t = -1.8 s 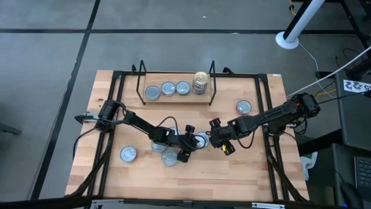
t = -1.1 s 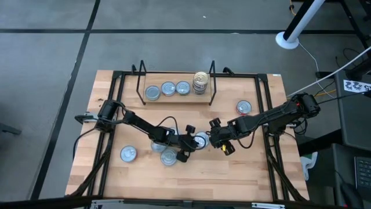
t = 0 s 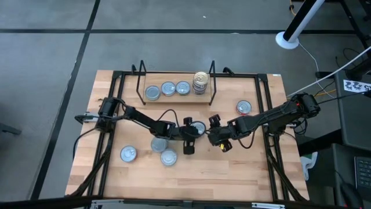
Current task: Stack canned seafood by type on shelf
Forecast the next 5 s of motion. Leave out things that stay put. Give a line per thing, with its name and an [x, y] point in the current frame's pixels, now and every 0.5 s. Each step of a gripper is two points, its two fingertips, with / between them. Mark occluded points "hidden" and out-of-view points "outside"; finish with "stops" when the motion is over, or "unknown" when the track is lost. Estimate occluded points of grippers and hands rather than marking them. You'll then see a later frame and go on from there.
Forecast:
green-label can: [198, 129] [198, 125] [199, 125] [199, 125] [200, 125] [200, 125] [200, 125] [201, 125] [201, 126] [200, 127] [192, 122]
robot's left gripper: [201, 136]/[201, 136] [203, 132]/[203, 132] [203, 131]/[203, 131] [203, 130]/[203, 130] [203, 129]/[203, 129] [203, 129]/[203, 129] [203, 129]/[203, 129] [203, 130]/[203, 130] [204, 130]/[204, 130] [201, 128]/[202, 131] [191, 119]/[191, 124]
robot's right gripper: [213, 139]/[209, 130] [211, 134]/[208, 125] [211, 135]/[209, 126] [210, 134]/[209, 125] [209, 134]/[208, 125] [207, 133]/[206, 125] [207, 132]/[206, 124] [206, 133]/[205, 126] [204, 132]/[204, 126] [203, 132]/[202, 128] [195, 128]/[194, 124]

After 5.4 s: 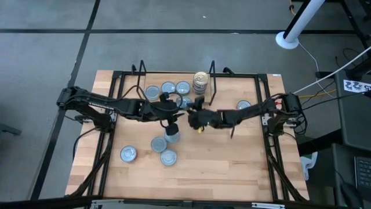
green-label can: [184, 104] [181, 93] [180, 92] [182, 89] [182, 89] [182, 88] stops
robot's left gripper: [183, 110]/[184, 114] [183, 109]/[184, 112] [183, 109]/[184, 112] [183, 109]/[184, 112] [179, 103]/[179, 106] [177, 96]/[178, 98] [177, 94]/[178, 97] [179, 96]/[180, 99] [180, 94]/[181, 96] [180, 90]/[181, 92] [182, 94]/[183, 96]
robot's right gripper: [187, 110]/[187, 105] [185, 97]/[185, 92] [184, 96]/[184, 92] [184, 93]/[184, 88] stops

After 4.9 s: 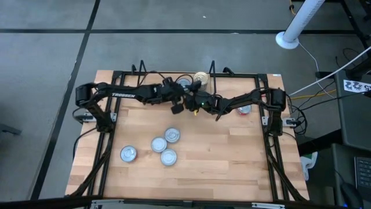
pink-label can: [129, 154] [129, 154] [129, 154] [129, 154] [129, 154] [129, 154] [129, 154] [132, 157] [135, 161] [142, 155] [146, 150]
robot's left gripper: [181, 93]/[182, 95] [176, 107]/[177, 110] [154, 141]/[155, 143] [138, 142]/[140, 147] [131, 142]/[131, 148] [133, 144]/[133, 148] [133, 145]/[133, 149] [134, 152]/[134, 154] [135, 153]/[135, 153] [140, 148]/[140, 148] [142, 143]/[142, 143]
robot's right gripper: [185, 93]/[186, 86] [180, 100]/[181, 92] [177, 112]/[177, 105] [176, 118]/[175, 111] [175, 118]/[175, 111] [175, 118]/[175, 111] [175, 118]/[175, 111] [176, 118]/[175, 111] [176, 118]/[175, 111] [179, 125]/[176, 118] [179, 125]/[176, 118]

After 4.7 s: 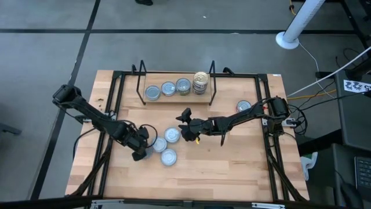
pink-label can: [146, 152] [146, 149] [147, 143] [149, 137] [153, 130] [159, 122] [161, 121] [162, 121] [164, 119] [165, 115] [167, 108]
robot's left gripper: [142, 144]/[142, 144] [142, 142]/[142, 142] [143, 136]/[143, 136] [145, 131]/[145, 131] [149, 124]/[149, 124] [156, 118]/[156, 118] [158, 116]/[158, 116] [159, 116]/[159, 116] [161, 115]/[161, 115] [162, 111]/[162, 111] [164, 104]/[164, 104]
robot's right gripper: [179, 125]/[176, 118] [179, 125]/[176, 118] [178, 134]/[174, 127] [178, 139]/[173, 132] [179, 126]/[176, 119] [179, 123]/[177, 116] [176, 124]/[177, 115] [173, 124]/[175, 116] [174, 124]/[175, 115] [180, 117]/[182, 108] [189, 118]/[191, 109]

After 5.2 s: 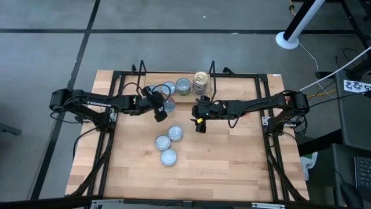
pink-label can: [168, 105] [168, 98] [168, 90] stops
robot's left gripper: [164, 100]/[164, 100] [165, 93]/[165, 93] [164, 85]/[164, 85] [162, 81]/[162, 81] [163, 84]/[163, 84] [164, 83]/[164, 83] [169, 77]/[172, 81] [178, 109]/[179, 113] [170, 135]/[170, 140] [162, 150]/[164, 154] [159, 158]/[163, 160]
robot's right gripper: [191, 119]/[192, 110] [191, 119]/[192, 110] [191, 119]/[192, 110] [191, 119]/[192, 110] [191, 119]/[192, 110] [191, 119]/[192, 110] [192, 119]/[194, 110] [193, 125]/[193, 115] [194, 134]/[192, 124] [193, 135]/[191, 125] [190, 146]/[187, 136]

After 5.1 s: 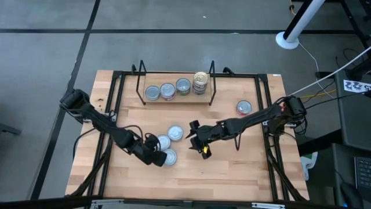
silver-top can: [169, 157] [169, 157] [169, 158] [171, 160] [172, 162] [173, 158] [174, 158] [174, 158] [176, 155] stops
robot's left gripper: [159, 159]/[162, 161] [156, 158]/[161, 159] [160, 159]/[164, 160] [163, 160]/[164, 160] [164, 160]/[164, 160] [166, 155]/[166, 155] [167, 156]/[167, 156] [168, 155]/[168, 155] [169, 152]/[169, 152] stops
robot's right gripper: [189, 147]/[186, 138] [185, 151]/[181, 142] [182, 152]/[178, 143] [183, 152]/[179, 143] [183, 152]/[179, 143] [185, 155]/[180, 147] [185, 155]/[180, 147] [189, 157]/[183, 150] [188, 161]/[182, 156] [184, 157]/[179, 151] [185, 158]/[180, 153]

